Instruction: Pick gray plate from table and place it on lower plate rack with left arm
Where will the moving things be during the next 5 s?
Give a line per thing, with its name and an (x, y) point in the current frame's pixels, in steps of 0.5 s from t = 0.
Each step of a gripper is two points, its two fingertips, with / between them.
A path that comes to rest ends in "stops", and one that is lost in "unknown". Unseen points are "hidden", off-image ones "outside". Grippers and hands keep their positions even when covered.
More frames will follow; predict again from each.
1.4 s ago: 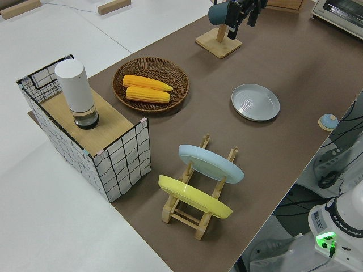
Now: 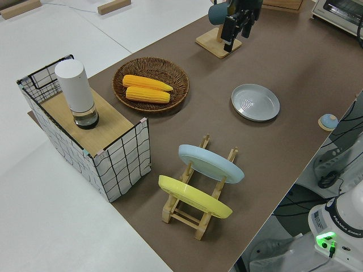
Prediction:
gray plate: (256, 103) (256, 103) (256, 103) (256, 103) (256, 103) (256, 102) (256, 100) (256, 96) (258, 89) (260, 83) (259, 78)
black robot gripper: (227, 50)/(245, 37) (233, 76)/(247, 64) (239, 99)/(249, 88) (242, 108)/(250, 97) (245, 117)/(252, 105) (247, 120)/(252, 110) (249, 117)/(251, 111) (250, 112)/(251, 109) (252, 101)/(253, 98) (253, 92)/(254, 88) (252, 83)/(254, 80)

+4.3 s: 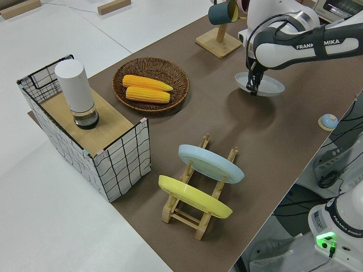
gray plate: (260, 84) (259, 79) (259, 74) (248, 86) (238, 97) (232, 105) (227, 115) (225, 126) (222, 138) stops
black robot gripper: (254, 95)/(255, 91) (253, 86)/(254, 82) (252, 77)/(253, 74) (242, 82)/(244, 80) (233, 88)/(234, 86) (227, 94)/(229, 91) (223, 102)/(225, 100) (222, 116)/(224, 113) (221, 130)/(223, 127) (220, 121)/(224, 121) (219, 111)/(226, 113)

